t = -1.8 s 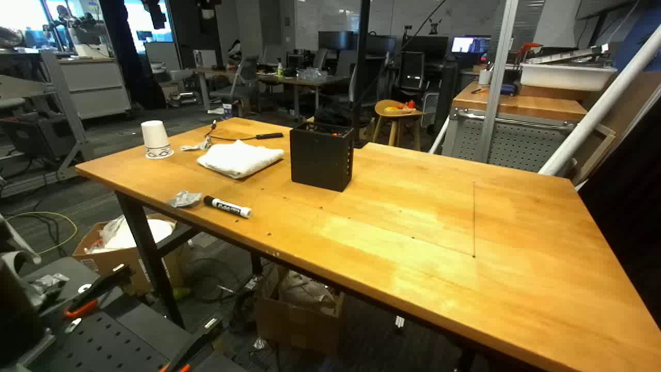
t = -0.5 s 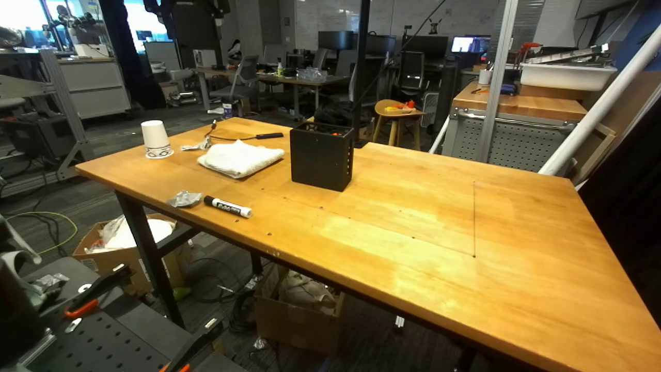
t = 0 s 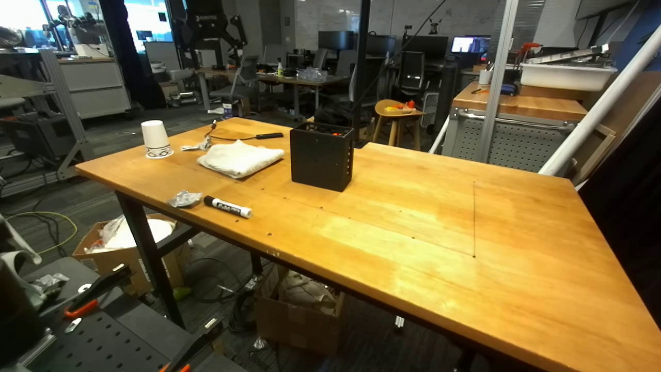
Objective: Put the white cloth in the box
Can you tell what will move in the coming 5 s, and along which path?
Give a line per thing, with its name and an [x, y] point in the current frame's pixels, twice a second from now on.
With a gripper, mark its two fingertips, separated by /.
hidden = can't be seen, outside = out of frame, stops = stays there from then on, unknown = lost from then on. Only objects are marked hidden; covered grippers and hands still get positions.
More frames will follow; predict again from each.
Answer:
white cloth: [241, 158] [241, 158] [241, 159] [240, 159] [239, 157] [258, 134] [279, 111] [303, 106] [316, 122] [319, 131] [319, 131]
black robot gripper: [190, 67]/[234, 63] [211, 100]/[250, 96] [221, 131]/[256, 128] [228, 156]/[258, 153] [231, 153]/[248, 151] [255, 124]/[266, 122] [279, 94]/[286, 93] [303, 87]/[310, 87] [315, 111]/[323, 111] [316, 125]/[332, 125] [310, 126]/[341, 127]

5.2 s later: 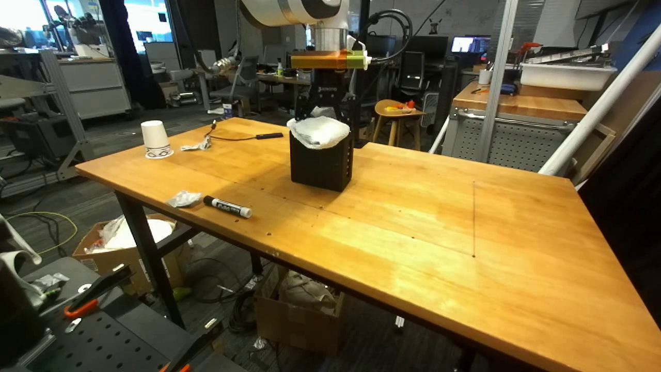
black robot gripper: [307, 124]/[345, 125] [307, 97]/[346, 97] [309, 89]/[332, 89] [312, 107]/[323, 107] [313, 128]/[318, 128] [306, 146]/[312, 146] [307, 143]/[312, 143] [305, 134]/[310, 134] [300, 125]/[305, 125] [296, 115]/[301, 115] [310, 115]/[316, 115]

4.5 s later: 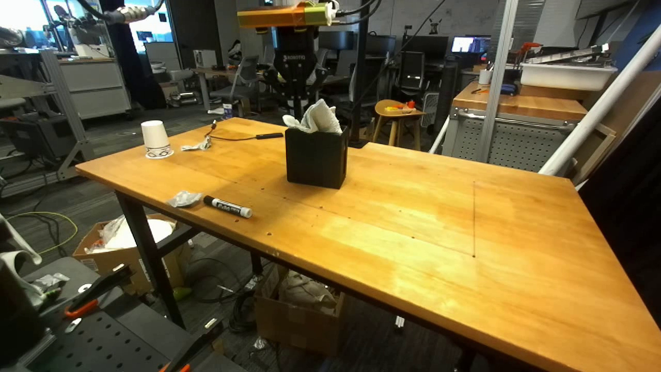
white cloth: [314, 126] [315, 127] [315, 129] [314, 141] [313, 142] [313, 143] [312, 144] [312, 144] [312, 146] [309, 151] [309, 151]
black robot gripper: [295, 115]/[301, 115] [311, 115]/[317, 115] [325, 119]/[330, 119] [319, 146]/[324, 146] [316, 138]/[321, 138] [314, 127]/[319, 127] [311, 118]/[316, 118] [305, 119]/[310, 119] [309, 148]/[314, 148] [307, 157]/[312, 157] [303, 143]/[309, 143]

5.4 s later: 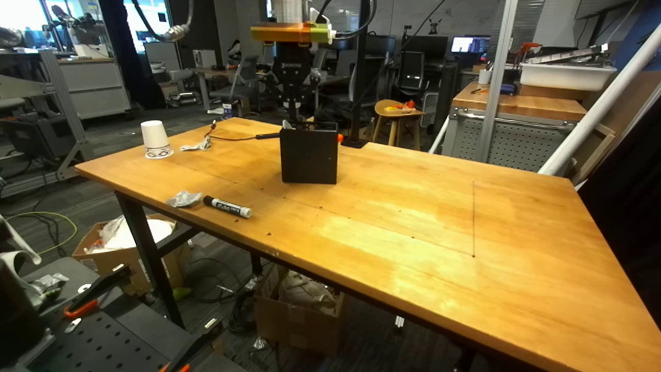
black robot gripper: [290, 121]/[295, 121] [261, 111]/[266, 111] [255, 111]/[260, 111] [260, 117]/[266, 117] [279, 121]/[284, 121] [285, 125]/[290, 125] [285, 127]/[290, 127] [286, 130]/[291, 130] [286, 141]/[291, 141] [285, 149]/[291, 149] [284, 151]/[289, 151]

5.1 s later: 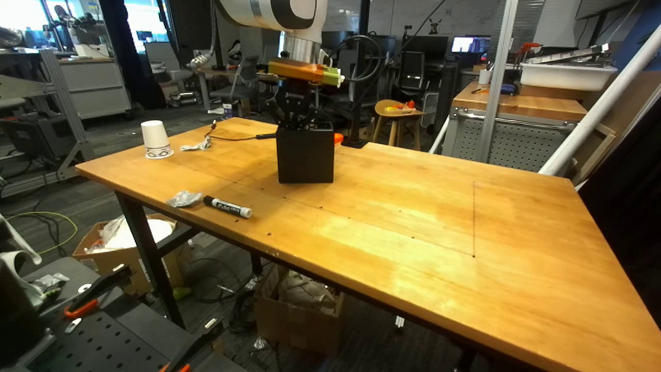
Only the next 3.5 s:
black robot gripper: [284, 151]/[289, 151] [287, 136]/[292, 136] [297, 135]/[302, 135] [302, 145]/[308, 145] [296, 156]/[302, 156] [292, 153]/[297, 153] [285, 127]/[290, 127] [279, 106]/[284, 106]

